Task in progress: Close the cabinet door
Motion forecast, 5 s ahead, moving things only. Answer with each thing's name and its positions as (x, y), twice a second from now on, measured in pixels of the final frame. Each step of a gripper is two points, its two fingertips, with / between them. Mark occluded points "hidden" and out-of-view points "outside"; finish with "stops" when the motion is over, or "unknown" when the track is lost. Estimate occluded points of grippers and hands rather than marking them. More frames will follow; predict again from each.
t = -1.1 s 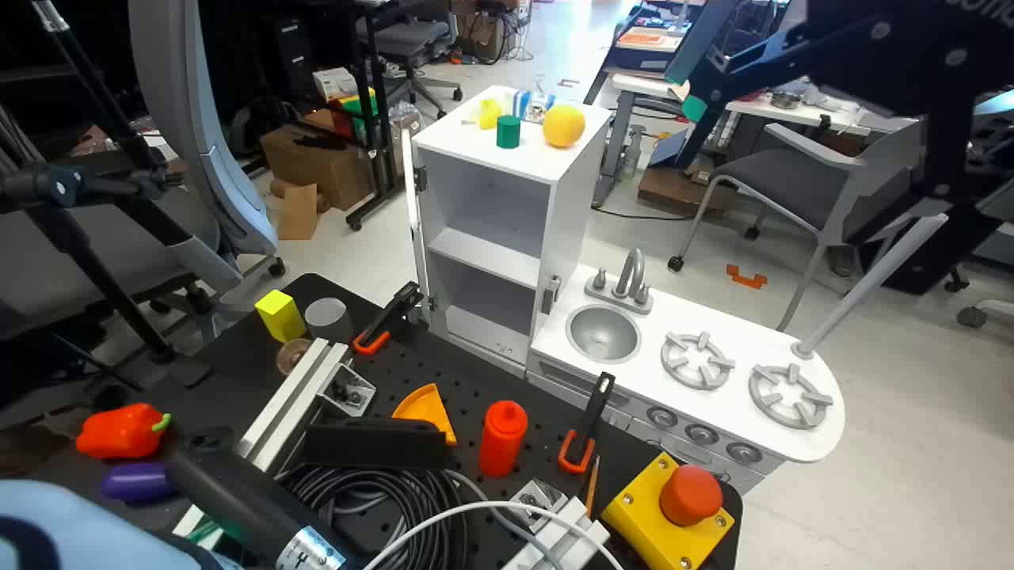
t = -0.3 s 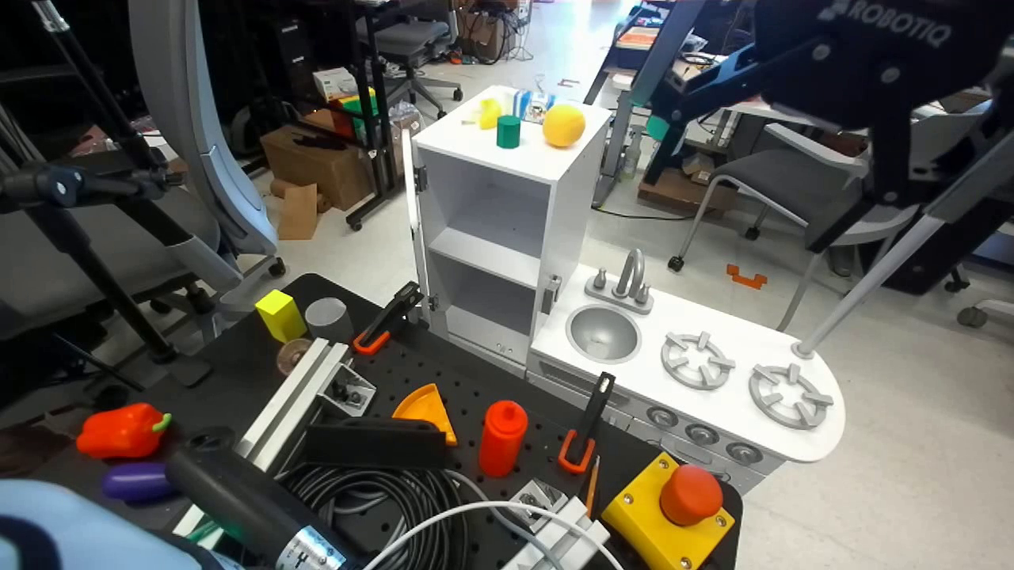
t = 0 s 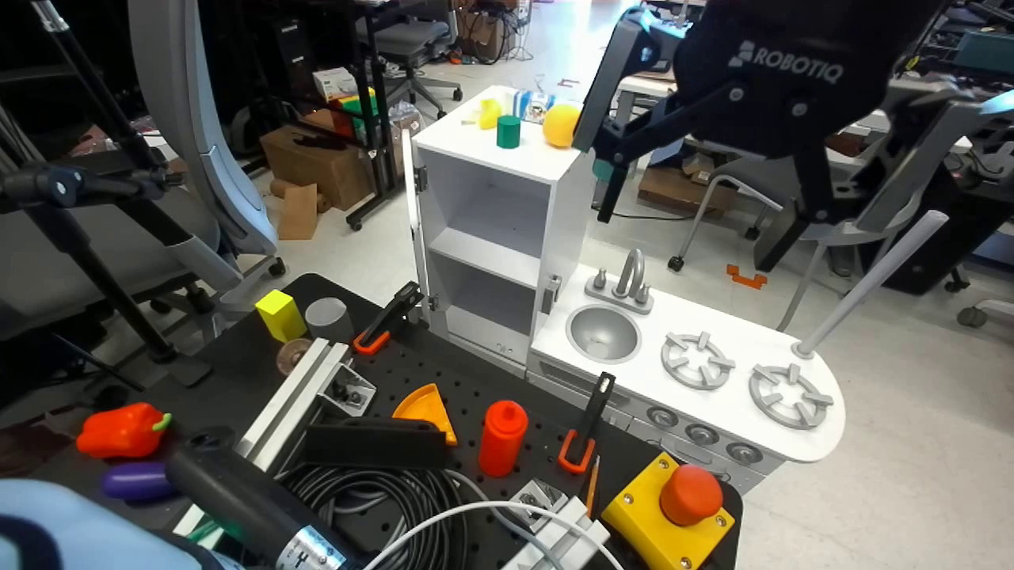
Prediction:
white toy cabinet door: (417, 234) (417, 234) (417, 234) (417, 234) (417, 234) (417, 234) (417, 234) (455, 247) (480, 242) stops
black robot gripper: (602, 222)/(760, 269) (528, 229)/(665, 250) (472, 238)/(592, 246) (425, 248)/(528, 248) (378, 259)/(465, 251) (386, 249)/(465, 238) (395, 234)/(467, 225) (451, 175)/(518, 160) (513, 122)/(583, 74) (534, 108)/(609, 52) (551, 97)/(632, 32)

